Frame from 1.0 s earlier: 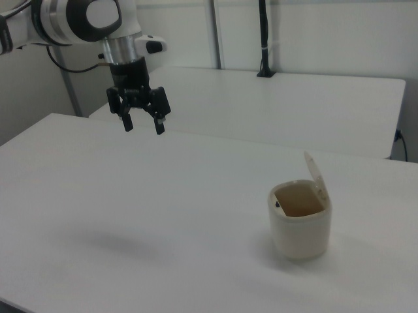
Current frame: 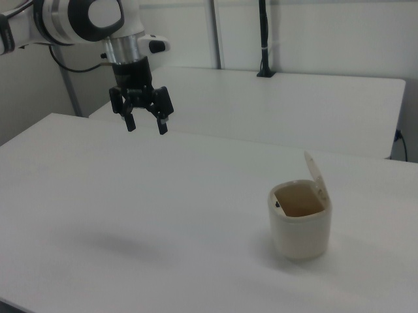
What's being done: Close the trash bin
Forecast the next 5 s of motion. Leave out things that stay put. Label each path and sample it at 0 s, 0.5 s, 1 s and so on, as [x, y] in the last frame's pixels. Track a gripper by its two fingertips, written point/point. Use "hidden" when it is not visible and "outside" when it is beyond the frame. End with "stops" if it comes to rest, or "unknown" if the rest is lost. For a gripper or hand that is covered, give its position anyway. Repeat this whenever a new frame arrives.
cream trash bin lid: [317, 178] [317, 178] [317, 178] [317, 178] [317, 178] [317, 178] [317, 178] [317, 178] [317, 178] [317, 178] [310, 183]
gripper: [163, 133]/[134, 130] [167, 130]/[137, 128] [166, 129]/[138, 127] [154, 132]/[152, 132] [168, 131]/[168, 131] [217, 123]/[217, 123] [257, 120]/[257, 120] [299, 128]/[299, 128] [309, 139]/[309, 139] [315, 145]/[315, 145] [314, 161]/[314, 161]

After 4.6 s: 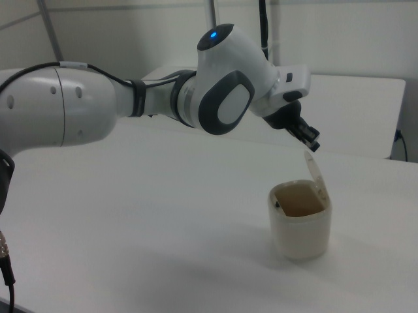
cream trash bin lid: [317, 178] [308, 185] [301, 190] [296, 193] [292, 194] [289, 192] [291, 194] [294, 197] stops
small cream trash bin: [300, 219] [300, 219] [299, 219] [296, 217] [294, 216] [292, 215] [293, 216] [296, 218] stops
gripper: [316, 147]/[315, 147] [311, 166]/[311, 166] [300, 181]/[300, 181] [282, 192]/[282, 192] [278, 190]/[277, 190] [275, 189]/[275, 189] [254, 166]/[254, 166] [196, 141]/[196, 141] [167, 128]/[167, 128] [147, 123]/[144, 122] [148, 126]/[126, 122]

